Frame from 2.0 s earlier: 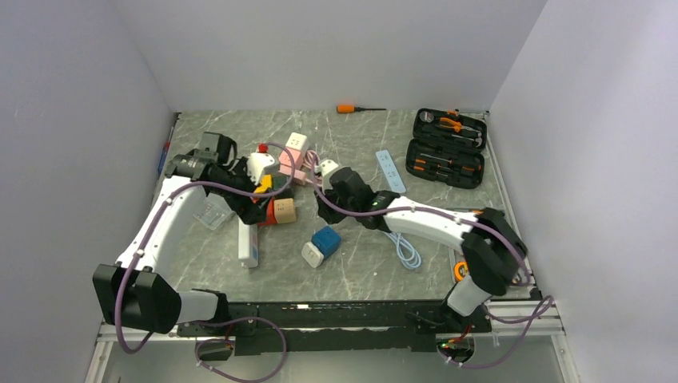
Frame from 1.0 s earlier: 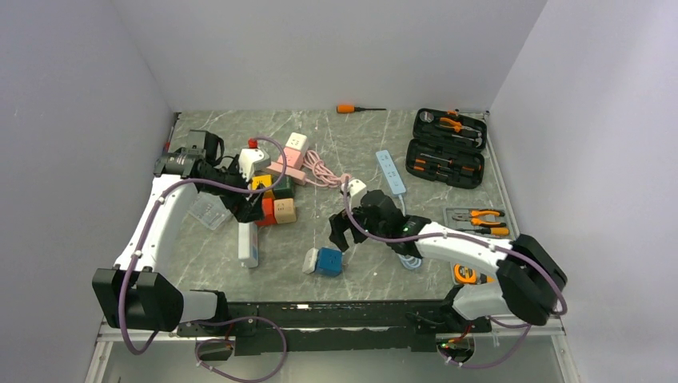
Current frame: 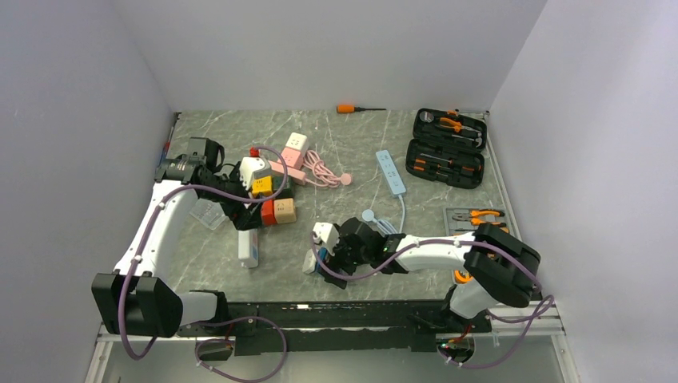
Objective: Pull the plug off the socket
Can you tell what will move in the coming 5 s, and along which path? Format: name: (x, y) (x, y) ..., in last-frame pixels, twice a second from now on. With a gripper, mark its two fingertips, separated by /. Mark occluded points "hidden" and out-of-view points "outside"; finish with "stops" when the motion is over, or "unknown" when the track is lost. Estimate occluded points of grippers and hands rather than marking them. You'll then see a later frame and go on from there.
blue cube socket: (327, 261) hidden hidden hidden hidden hidden hidden hidden (311, 222) (308, 226) (303, 227)
flat white plug adapter: (309, 261) (308, 260) hidden (287, 260) (288, 261) (293, 263) (299, 255) (295, 226) (293, 212) (291, 216) (288, 219)
robot's left gripper: (251, 203)/(264, 225) (251, 203)/(263, 226) (251, 204)/(263, 227) (249, 207)/(261, 230) (249, 207)/(261, 231) (249, 205)/(260, 230) (246, 192)/(251, 229) (274, 218)/(269, 249) (291, 204)/(285, 229) (292, 198)/(287, 215) (292, 207)/(287, 223)
robot's right gripper: (325, 280)/(335, 251) (320, 268)/(327, 250) (306, 263)/(310, 244) (308, 269)/(311, 249) (312, 280)/(317, 251) (308, 278)/(312, 259) (322, 269)/(329, 250) (313, 237)/(321, 219) (305, 242)/(313, 224) (303, 245)/(310, 227) (299, 243)/(307, 225)

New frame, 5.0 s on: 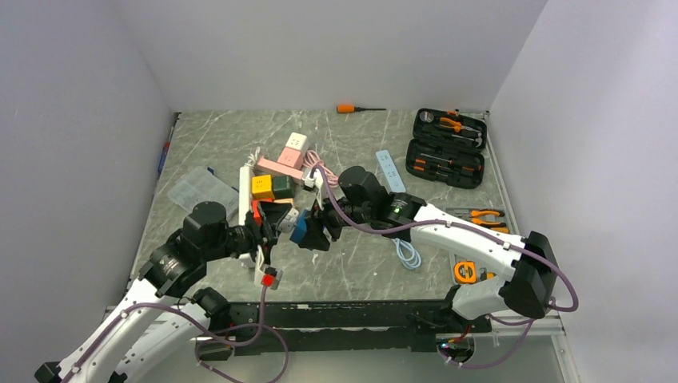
blue cube socket: (303, 227) (301, 226) (300, 225) (303, 226) (323, 242) hidden hidden (403, 249) stops
coiled light blue cable: (398, 242) (398, 242) (398, 242) (398, 242) (398, 242) (398, 242) (402, 242) hidden (418, 238) stops
robot's left gripper: (292, 206)/(287, 222) (295, 208)/(290, 221) (293, 207)/(292, 212) (293, 208)/(291, 212) (285, 195)/(284, 200) (283, 201)/(281, 205) (286, 207)/(285, 212) (289, 212)/(287, 217) (298, 216)/(297, 221) (334, 238)/(332, 244) (357, 252)/(355, 257)
robot's right gripper: (300, 243)/(307, 226) (298, 243)/(305, 225) (297, 242)/(305, 225) (297, 243)/(306, 226) (321, 254)/(330, 237) (351, 247)/(368, 237) (379, 250)/(399, 249) (391, 244)/(420, 250) (400, 228)/(429, 241) (400, 193)/(431, 203) (411, 201)/(441, 214)

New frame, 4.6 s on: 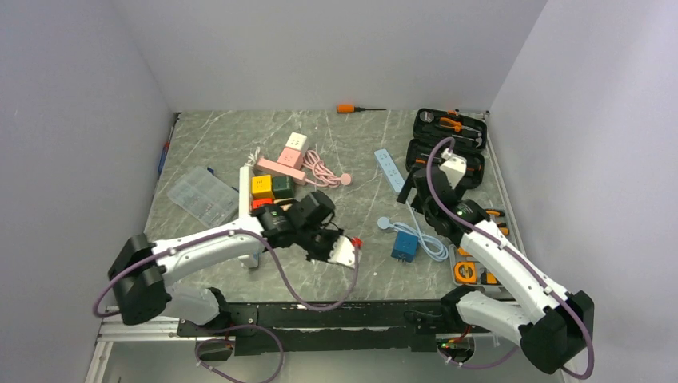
long white power strip: (247, 217) (247, 217) (247, 217) (247, 217) (247, 217) (247, 217) (247, 217) (246, 217) (240, 218) (232, 219) (230, 219)
red cube adapter: (264, 212) (264, 212) (264, 212) (264, 212) (264, 212) (264, 212) (264, 212) (263, 212) (257, 215) (248, 219) (246, 219)
beige cube adapter: (285, 211) (285, 211) (285, 211) (285, 211) (285, 211) (285, 211) (285, 211) (284, 212) (278, 218) (269, 225) (267, 226)
dark green cube adapter: (283, 186) (283, 186) (283, 186) (283, 186) (283, 186) (283, 186) (283, 186) (283, 187) (282, 193) (279, 200) (278, 201)
robot's left gripper: (341, 254)/(339, 260) (365, 250)/(363, 255) (379, 248)/(369, 274) (337, 157)/(339, 190) (250, 156)/(269, 177) (245, 169)/(266, 187) (243, 183)/(262, 201) (230, 197)/(250, 214) (227, 209)/(244, 224) (209, 216)/(227, 229) (208, 194)/(231, 210)
robot's right gripper: (407, 191)/(438, 203) (411, 207)/(440, 220) (417, 223)/(445, 240) (411, 219)/(425, 225) (349, 236)/(349, 236) (365, 251)/(365, 251) (372, 221)/(376, 221) (314, 172)/(329, 164) (311, 188)/(320, 180) (320, 194)/(321, 193) (327, 197)/(337, 190)

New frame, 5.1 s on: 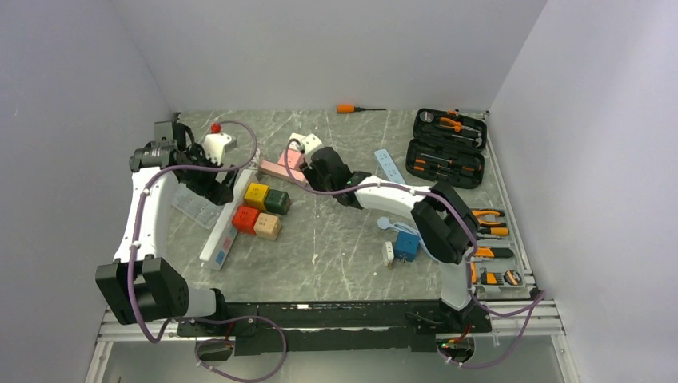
long white power strip: (230, 219) (230, 219) (236, 215) (242, 210) (243, 210) (243, 210) (242, 209) stops
yellow cube adapter: (256, 196) (256, 196) (264, 197) (273, 198) stops
dark green cube adapter: (278, 201) (278, 201) (283, 207) (289, 214) stops
pink power strip: (283, 172) (283, 172) (296, 180) (311, 188) (311, 188) (311, 189) (312, 189) (314, 189) (317, 189) (322, 189) (325, 188)
pink cube adapter: (291, 158) (291, 158) (308, 168) (327, 180) hidden hidden hidden hidden (329, 186) stops
white cube adapter: (297, 143) (297, 143) (316, 154) (340, 168) hidden (341, 169) stops
robot's left gripper: (208, 183)/(232, 199) (212, 168)/(236, 178) (222, 159)/(245, 168) (264, 153)/(283, 166) (278, 147)/(297, 161) (277, 151)/(295, 165) (276, 152)/(295, 167) (277, 154)/(295, 168) (290, 163)/(306, 177) (293, 171)/(306, 184) (305, 172)/(309, 177)
robot's right gripper: (314, 180)/(324, 173) (312, 188)/(321, 180) (326, 190)/(327, 189) (332, 223)/(346, 214) (324, 185)/(337, 179) (319, 198)/(329, 193) (322, 204)/(334, 196) (324, 208)/(330, 202) (328, 208)/(333, 203) stops

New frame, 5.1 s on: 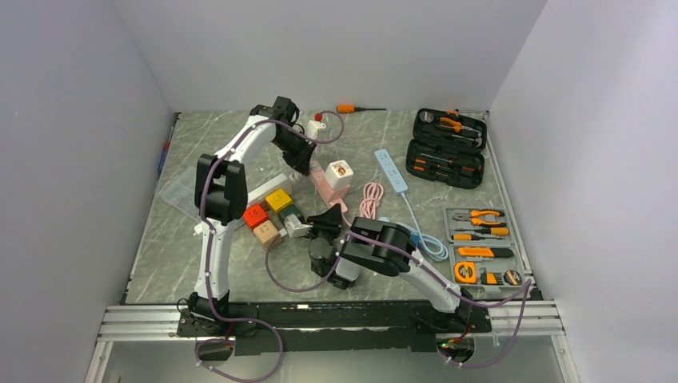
dark green cube adapter: (291, 217) (291, 217) (291, 219) (291, 221) (292, 224) (292, 225) (292, 225) (292, 226) (291, 230) (289, 230) (287, 224)
pink power strip: (325, 188) (322, 189) (322, 190) (323, 192) (324, 193) (324, 192) (323, 191) (324, 191) (327, 191) (334, 189) (340, 193)
pink cube adapter: (334, 185) (331, 184) (330, 187) (329, 192) (328, 197) (327, 198) (324, 198) (323, 200) (324, 198) (328, 194) (335, 198)
white cube adapter: (339, 173) (337, 173) (334, 179) (332, 190) (329, 200) (328, 204) (321, 204) (318, 206) (316, 202) (317, 194) (321, 198)
coiled pink cable: (370, 204) (368, 209) (367, 211) (367, 213) (366, 214) (366, 215) (365, 217) (365, 220) (367, 220) stops
robot's left gripper: (307, 173)/(308, 175) (305, 172)/(305, 173) (304, 172)/(305, 172) (307, 171)/(307, 171) (308, 173)/(308, 173) (309, 173)/(309, 174) (310, 172)/(310, 173) (309, 173)/(309, 174) (306, 176)/(306, 177) (309, 179)/(309, 180) (296, 165)/(296, 166)
robot's right gripper: (333, 208)/(336, 204) (310, 211)/(329, 193) (324, 188)/(350, 167) (342, 157)/(361, 150) (326, 173)/(337, 171) (318, 174)/(325, 174) (315, 182)/(317, 182) (316, 183)/(317, 183) (315, 185)/(316, 184) (332, 181)/(335, 183) (336, 187)/(339, 188)

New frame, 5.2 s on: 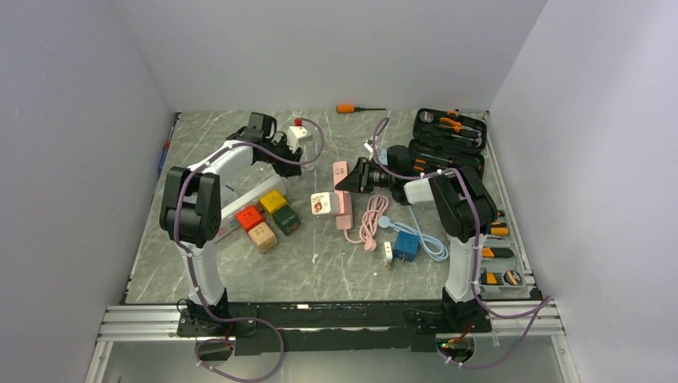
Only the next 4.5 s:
pink power strip: (342, 196) (342, 193) (338, 188) (325, 181) (322, 183) (320, 177) stops
pink cube adapter: (338, 203) (337, 203) (333, 199) (320, 197) (318, 199) (318, 194) hidden hidden hidden hidden
white cube adapter: (322, 203) (321, 205) (316, 204) (303, 206) (299, 208) (301, 201) hidden hidden hidden hidden
robot's left gripper: (299, 169)/(302, 173) (292, 148)/(305, 168) (302, 129)/(312, 159) (305, 156)/(316, 184) (313, 163)/(321, 195) (305, 168)/(309, 204) (315, 177)/(321, 211) (312, 177)/(320, 210) (312, 182)/(317, 201) (310, 183)/(316, 204)
robot's right gripper: (336, 187)/(339, 188) (337, 187)/(341, 187) (330, 181)/(335, 180) (314, 174)/(318, 171) (309, 172)/(314, 169) (311, 171)/(318, 168) (310, 171)/(317, 167) (312, 168)/(319, 165) (315, 169)/(322, 166) (317, 171)/(324, 168)

